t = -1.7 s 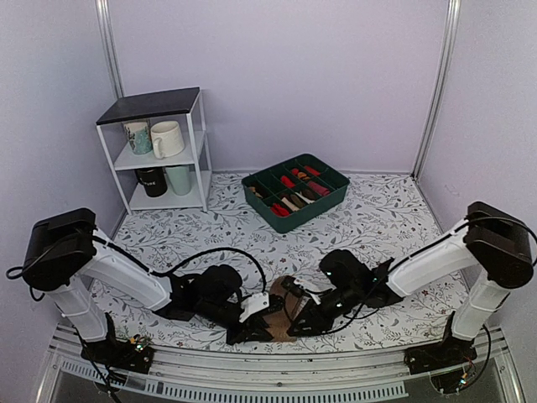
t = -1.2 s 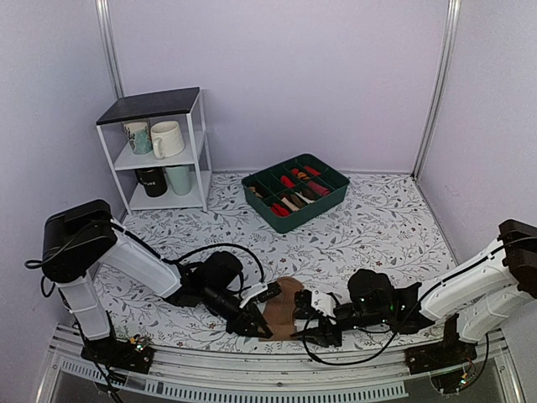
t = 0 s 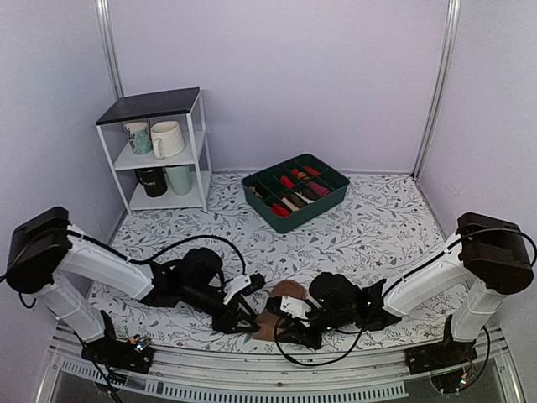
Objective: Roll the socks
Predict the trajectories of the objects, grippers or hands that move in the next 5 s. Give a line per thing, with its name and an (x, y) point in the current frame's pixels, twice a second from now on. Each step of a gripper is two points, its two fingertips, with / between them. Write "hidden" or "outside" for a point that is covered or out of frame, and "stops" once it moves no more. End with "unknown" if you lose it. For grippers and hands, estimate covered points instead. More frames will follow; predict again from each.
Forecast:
brown socks: (279, 314) (276, 314) (276, 314) (279, 314) (286, 315) (289, 317) (289, 317) (287, 317) stops
robot's left gripper: (256, 318)/(258, 329) (255, 318)/(255, 339) (261, 318)/(261, 342) (264, 334)/(264, 335) (275, 336)/(275, 338) (274, 337)/(274, 338) (274, 337)/(274, 338) (267, 328)/(268, 336) (265, 307)/(262, 343) (269, 318)/(265, 348) (271, 322)/(268, 346)
robot's right gripper: (278, 339)/(279, 333) (278, 336)/(279, 333) (279, 337)/(280, 335) (280, 339)/(281, 336) (301, 332)/(306, 321) (290, 351)/(293, 329) (287, 346)/(290, 331) (282, 341)/(283, 336) (288, 336)/(290, 333) stops

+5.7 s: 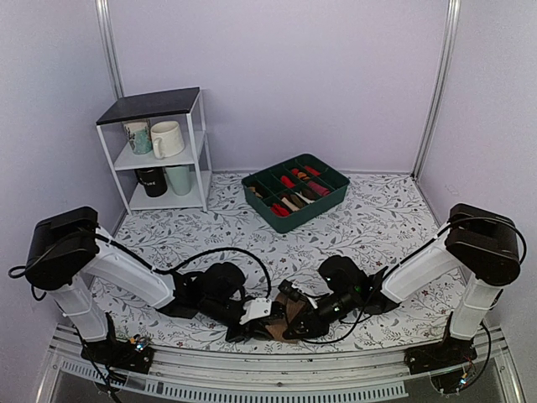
brown socks: (287, 318) (290, 317) (291, 319) (292, 320) (291, 320) (291, 321) (290, 322) (290, 322) (292, 323) (294, 324) (297, 324)
robot's left gripper: (273, 334)/(273, 336) (277, 335)/(277, 337) (278, 337)/(277, 339) (278, 338)/(278, 339) (277, 332)/(277, 337) (269, 310)/(266, 326) (273, 322)/(268, 339) (278, 325)/(274, 338) (281, 326)/(278, 339) (283, 333)/(283, 334) (286, 333)/(286, 334)
robot's right gripper: (286, 337)/(288, 335) (307, 321)/(312, 310) (291, 345)/(296, 326) (292, 345)/(297, 328) (292, 340)/(294, 335) (296, 339)/(297, 336) (292, 341)/(294, 339) (293, 341)/(295, 339) (294, 341)/(295, 339) (296, 343)/(298, 340) (314, 318)/(322, 305)

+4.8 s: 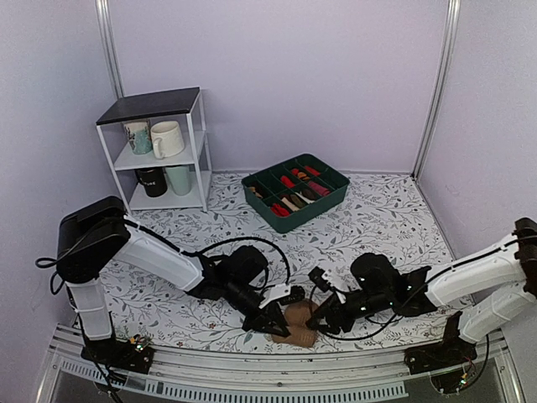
robot's left gripper: (286, 333)/(286, 334) (287, 332)/(287, 333) (286, 332)/(286, 333) (286, 331)/(286, 333) (270, 302)/(271, 329) (268, 308)/(264, 342) (271, 325)/(266, 344) (267, 329)/(260, 355) (275, 326)/(267, 354) (266, 299)/(266, 335) (232, 251)/(251, 281)
robot's right gripper: (307, 324)/(313, 315) (308, 343)/(315, 324) (295, 350)/(303, 329) (294, 341)/(298, 333) (294, 337)/(297, 333) (294, 337)/(296, 334) (293, 338)/(295, 336) (292, 339)/(293, 337) stops

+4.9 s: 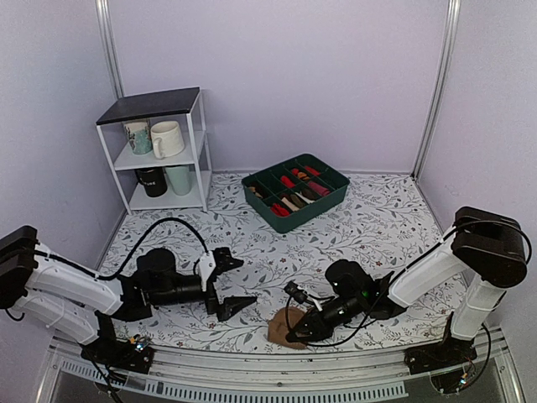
robot's left gripper: (242, 263)/(256, 297) (254, 276)/(259, 307) (273, 323)/(265, 352) (275, 324)/(270, 352) (277, 323)/(273, 352) (279, 334)/(278, 338) (277, 331)/(277, 333) (278, 331)/(278, 333) (278, 332)/(279, 333) (278, 332)/(278, 334) (263, 311)/(267, 337)
robot's right gripper: (290, 340)/(291, 338) (289, 340)/(291, 338) (289, 340)/(290, 338) (289, 340)/(290, 338) (289, 340)/(290, 338) (290, 341)/(292, 340) (300, 326)/(305, 321) (299, 350)/(305, 332) (295, 347)/(302, 327) (293, 340)/(296, 332) (295, 336)/(298, 331)

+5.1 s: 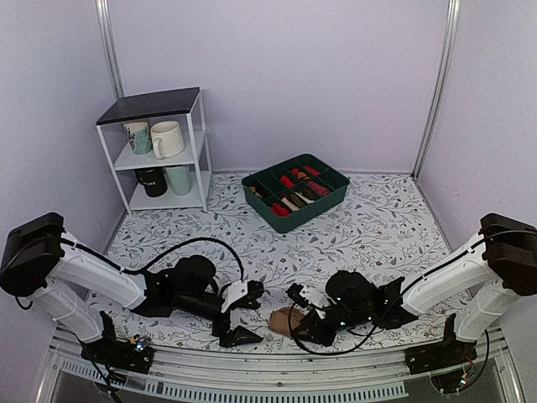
brown socks: (289, 324) (284, 324) (282, 324) (282, 324) (284, 325) (286, 326) (288, 327) (284, 326) (277, 325) (265, 323) (263, 324)
robot's left gripper: (259, 306)/(261, 339) (275, 304)/(273, 338) (272, 316)/(268, 343) (276, 318)/(274, 337) (277, 326)/(277, 328) (280, 326)/(280, 327) (280, 325)/(280, 327) (279, 325)/(280, 327) (274, 320)/(274, 324) (254, 299)/(257, 310) (245, 303)/(244, 337)
robot's right gripper: (294, 336)/(297, 332) (287, 335)/(289, 332) (287, 335)/(290, 332) (287, 335)/(290, 332) (289, 336)/(291, 333) (297, 323)/(304, 312) (295, 346)/(300, 328) (289, 341)/(294, 324) (284, 332)/(288, 326) (273, 333)/(276, 327) (270, 333)/(273, 327)

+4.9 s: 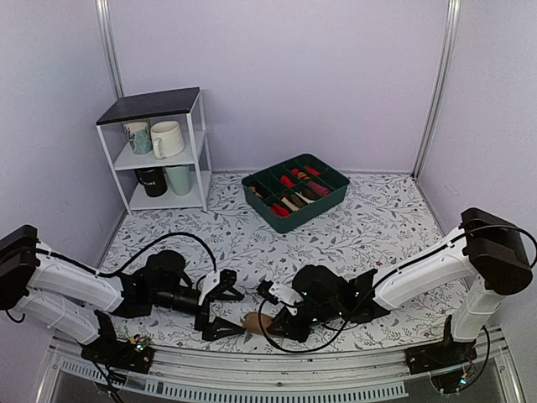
brown socks: (263, 324) (260, 325) (259, 325) (259, 324) (260, 324) (259, 324) (263, 325) (268, 326) (271, 329) stops
robot's left gripper: (243, 298)/(245, 331) (254, 317)/(251, 345) (256, 316)/(258, 340) (239, 320)/(242, 335) (240, 306)/(244, 328) (253, 315)/(256, 336) (259, 321)/(260, 327) (264, 324)/(264, 326) (266, 326)/(266, 327) stops
robot's right gripper: (271, 333)/(274, 328) (267, 332)/(270, 327) (267, 332)/(270, 327) (267, 331)/(270, 326) (267, 331)/(270, 326) (267, 331)/(270, 326) (269, 331)/(272, 327) (271, 330)/(279, 320) (278, 320)/(291, 304) (274, 330)/(285, 316) (268, 339)/(278, 324)

